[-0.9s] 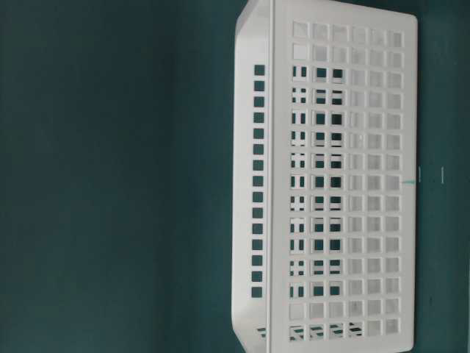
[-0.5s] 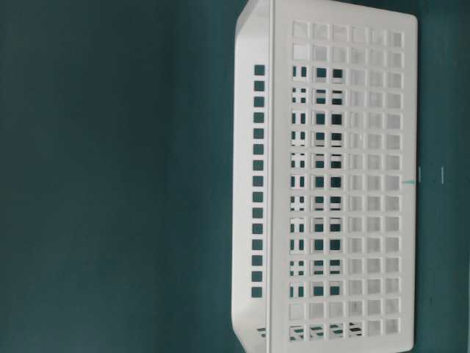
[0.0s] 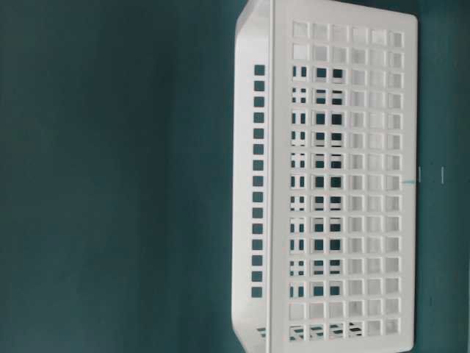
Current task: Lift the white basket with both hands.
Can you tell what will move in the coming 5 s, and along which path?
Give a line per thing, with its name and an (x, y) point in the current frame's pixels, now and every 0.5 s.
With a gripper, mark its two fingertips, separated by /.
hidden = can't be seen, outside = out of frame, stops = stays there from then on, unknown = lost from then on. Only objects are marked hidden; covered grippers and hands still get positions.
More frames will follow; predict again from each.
white plastic basket: (322, 179) (322, 179) (322, 179) (322, 179) (322, 179) (322, 179) (322, 179) (318, 180) (297, 180) (279, 180) (278, 182)
left gripper: outside outside outside (194, 341)/(193, 339) (232, 319)/(230, 315) (283, 311)/(280, 308) (301, 315)/(299, 312) (309, 332)/(298, 319) (285, 331)/(274, 321) (265, 331)/(254, 322) (259, 340)/(247, 330)
right gripper: outside outside outside (215, 17)/(213, 21) (246, 43)/(244, 46) (286, 51)/(284, 54) (309, 51)/(306, 54) (318, 37)/(302, 48) (295, 36)/(284, 47) (276, 34)/(270, 45) (277, 34)/(268, 44)

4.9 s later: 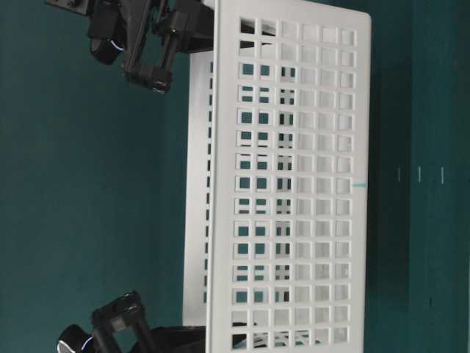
white plastic basket: (275, 182) (286, 182) (314, 181) (342, 179) (369, 179) (391, 182) (397, 181) stops
left gripper: (258, 336)/(246, 326) (262, 352)/(249, 348) outside outside outside outside outside outside outside outside outside
right gripper: (275, 34)/(269, 45) (281, 33)/(264, 40) (307, 7)/(281, 21) (328, 0)/(300, 2) (361, 0)/(328, 0) (391, 0)/(356, 1) (397, 0)/(361, 0) (386, 0)/(370, 0) (373, 3)/(365, 4) (358, 8)/(351, 10) (343, 12)/(338, 16)

